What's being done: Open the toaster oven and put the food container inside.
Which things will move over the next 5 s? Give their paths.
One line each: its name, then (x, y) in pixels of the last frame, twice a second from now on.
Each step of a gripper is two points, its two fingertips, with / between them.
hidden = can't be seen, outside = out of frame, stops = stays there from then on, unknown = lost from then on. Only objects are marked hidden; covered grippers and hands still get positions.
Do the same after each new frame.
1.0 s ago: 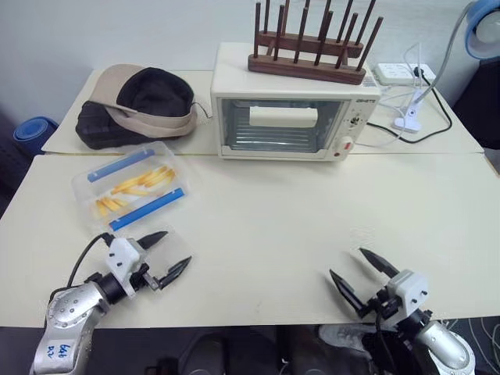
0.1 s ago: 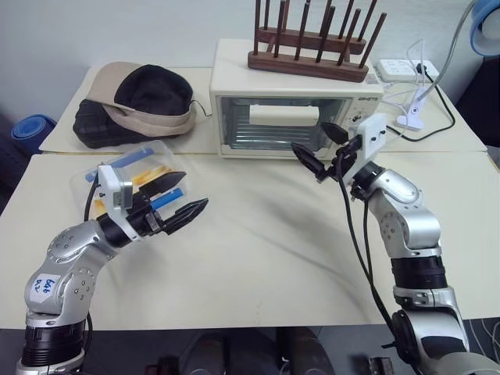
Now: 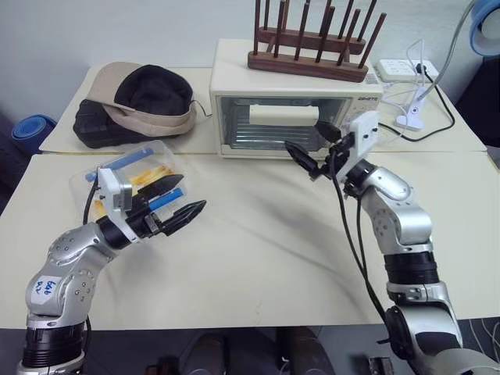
glass toaster oven door with white handle: (281, 125) (275, 152) (277, 162) (273, 180) stops
clear food container with blue clips and fries: (128, 187) (128, 187) (128, 187) (128, 187) (128, 187) (124, 188) (128, 189) (180, 183) (232, 178) (264, 174) (275, 170)
left gripper: (184, 176)/(206, 201) (169, 143)/(184, 151) (224, 136)/(229, 140) (227, 180)/(235, 189) (66, 219)/(70, 226) (55, 214)/(57, 219) (100, 199)/(101, 203) (150, 173)/(152, 177) (200, 147)/(202, 151) (217, 141)/(219, 145) (227, 207)/(228, 211)
right gripper: (314, 123)/(284, 141) (306, 159)/(277, 186) (312, 185)/(290, 213) (351, 183)/(326, 213) (315, 170)/(295, 209) (303, 170)/(284, 211) (309, 179)/(290, 216) (325, 184)/(302, 220) (340, 190)/(314, 224) (332, 206)/(311, 233) (286, 227)/(284, 230)

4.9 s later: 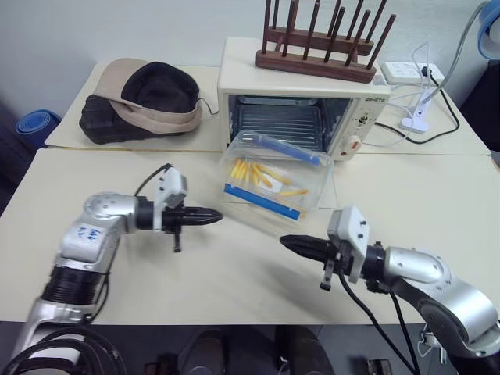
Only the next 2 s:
clear food container with blue clips and fries: (275, 175) (276, 152) (273, 121) (267, 122) (264, 123)
left gripper: (221, 213)/(223, 217) (248, 181)/(251, 184) (248, 141)/(251, 145) (211, 179)/(215, 207) (198, 187)/(205, 224)
right gripper: (281, 237)/(280, 241) (303, 184)/(302, 187) (294, 146)/(292, 149) (317, 183)/(316, 186) (315, 197)/(313, 200)

